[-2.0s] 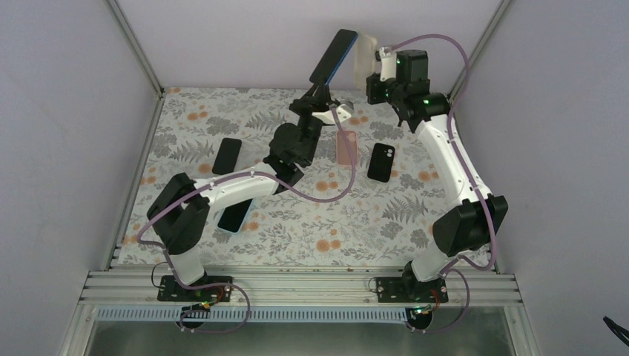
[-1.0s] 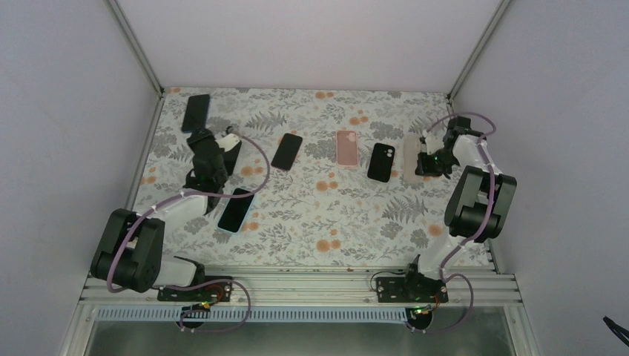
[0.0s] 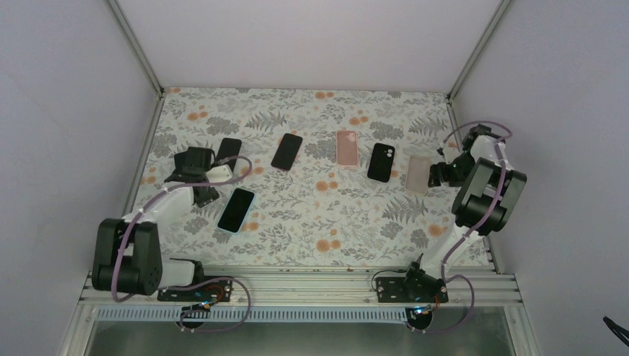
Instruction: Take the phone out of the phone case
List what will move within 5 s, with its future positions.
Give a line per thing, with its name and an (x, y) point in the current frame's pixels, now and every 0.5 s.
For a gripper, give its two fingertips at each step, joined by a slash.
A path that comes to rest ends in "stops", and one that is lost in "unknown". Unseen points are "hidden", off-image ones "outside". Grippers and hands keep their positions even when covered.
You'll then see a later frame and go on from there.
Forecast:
black phone: (236, 210) (236, 210) (236, 210) (238, 210) (251, 209) (260, 205) (270, 201) stops
light blue phone case: (236, 210) (236, 210) (236, 210) (238, 210) (251, 209) (260, 205) (270, 201) stops
robot's left gripper: (193, 169)/(206, 193) (206, 171)/(210, 177) (217, 212)/(217, 213) (219, 219)/(220, 219) (241, 220)/(242, 221) (286, 216)/(286, 216) (228, 114)/(248, 140) (169, 112)/(204, 130) (161, 115)/(197, 129) (160, 115)/(197, 129) (193, 128)/(219, 143)
robot's right gripper: (429, 186)/(451, 186) (390, 157)/(398, 150) (342, 208)/(342, 207) (342, 208)/(343, 207) (344, 202)/(345, 201) (350, 198)/(351, 195) (330, 203)/(338, 172) (302, 205)/(306, 178) (286, 213)/(289, 186) (282, 218)/(286, 192) (285, 216)/(288, 196)

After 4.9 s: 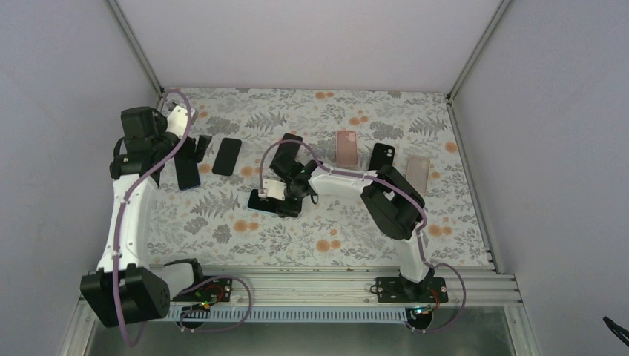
black phone: (271, 202) (269, 185) (267, 176) (262, 165) (264, 165) (269, 160) (284, 160) (284, 164) (291, 170) (289, 169) (293, 183)
light blue phone case: (271, 202) (269, 185) (267, 176) (262, 165) (264, 165) (269, 160) (284, 160) (284, 164) (291, 170) (289, 169) (293, 183)
robot's left gripper: (179, 123)/(210, 138) (225, 146)/(239, 158) (247, 153)/(254, 160) (247, 155)/(255, 162) (255, 164)/(256, 164) (262, 159)/(262, 160) (278, 161)/(278, 164) (282, 164)/(282, 167) (288, 170)/(288, 173) (287, 170)/(287, 172) (285, 177)/(285, 180)
robot's right gripper: (282, 214)/(284, 195) (285, 206)/(289, 183) (279, 192)/(284, 169) (274, 182)/(279, 159) (268, 174)/(275, 150) (297, 159)/(307, 128) (311, 167)/(319, 144) (316, 181)/(323, 159) (316, 185)/(323, 165) (314, 187)/(320, 167) (317, 177)/(324, 159)

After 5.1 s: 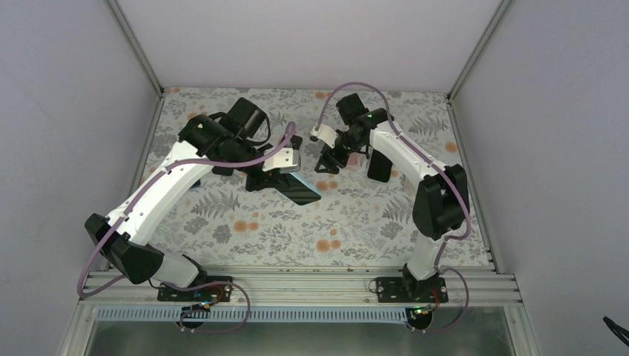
robot's right gripper: (316, 171)/(324, 153) (328, 187)/(334, 167) (330, 194)/(332, 174) (327, 194)/(329, 175) (325, 191)/(327, 173) (323, 187)/(325, 170) (324, 187)/(326, 170) (324, 187)/(326, 170) (324, 186)/(326, 169) (322, 180)/(326, 164) (307, 184)/(309, 166)

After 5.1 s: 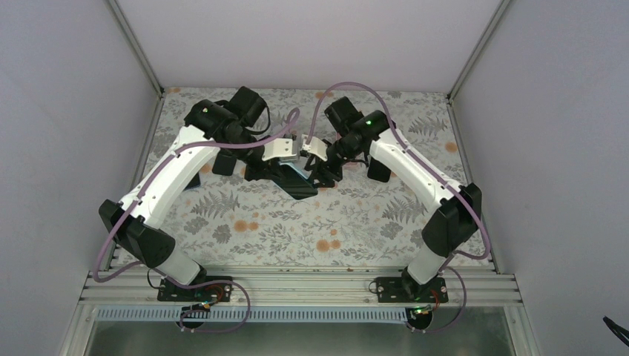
black phone: (292, 178) (295, 166) (307, 144) (325, 102) (327, 61) (327, 61) (327, 60) (327, 59) (325, 56) (328, 56) (312, 58)
light blue phone case: (292, 178) (295, 166) (307, 144) (325, 102) (329, 61) (328, 61) (328, 60) (328, 59) (327, 56) (330, 56) (339, 65)
robot's left gripper: (287, 177)/(287, 179) (284, 161)/(285, 164) (290, 118)/(295, 147) (236, 69)/(260, 113) (290, 72)/(309, 106) (317, 72)/(337, 104) (316, 65)/(339, 94) (313, 64)/(336, 89) (314, 71)/(329, 80) (325, 75)/(329, 76) (324, 77)/(328, 79)
robot's right gripper: (305, 187)/(306, 169) (298, 168)/(298, 162) (309, 154)/(309, 152) (339, 113)/(340, 112) (333, 71)/(335, 71) (333, 70)/(335, 69) (333, 73)/(335, 73) (332, 72)/(334, 71) (327, 73)/(329, 73) (329, 74)/(331, 73) (332, 76)/(334, 75)

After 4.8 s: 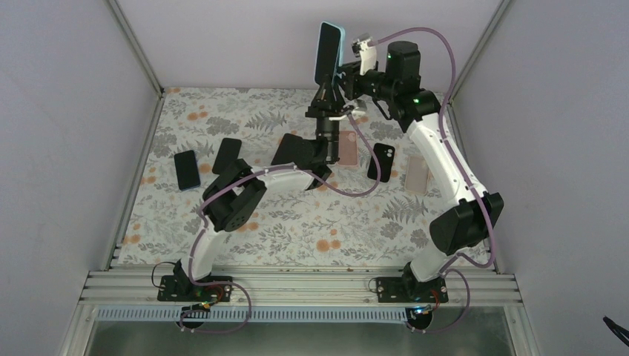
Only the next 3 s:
black phone: (328, 54) (289, 64) (236, 135) (247, 183) (257, 191) stops
light blue phone case: (330, 54) (353, 81) (366, 137) (357, 193) (357, 199) stops
robot's left gripper: (325, 76)/(328, 76) (297, 70)/(299, 72) (240, 137)/(240, 138) (251, 187)/(251, 189) (264, 191)/(262, 220) (211, 118)/(236, 147) (135, 155)/(174, 159)
robot's right gripper: (330, 74)/(332, 73) (360, 86)/(362, 85) (373, 146)/(375, 145) (364, 201)/(366, 200) (358, 209)/(376, 200) (404, 148)/(439, 137) (426, 159)/(461, 161)

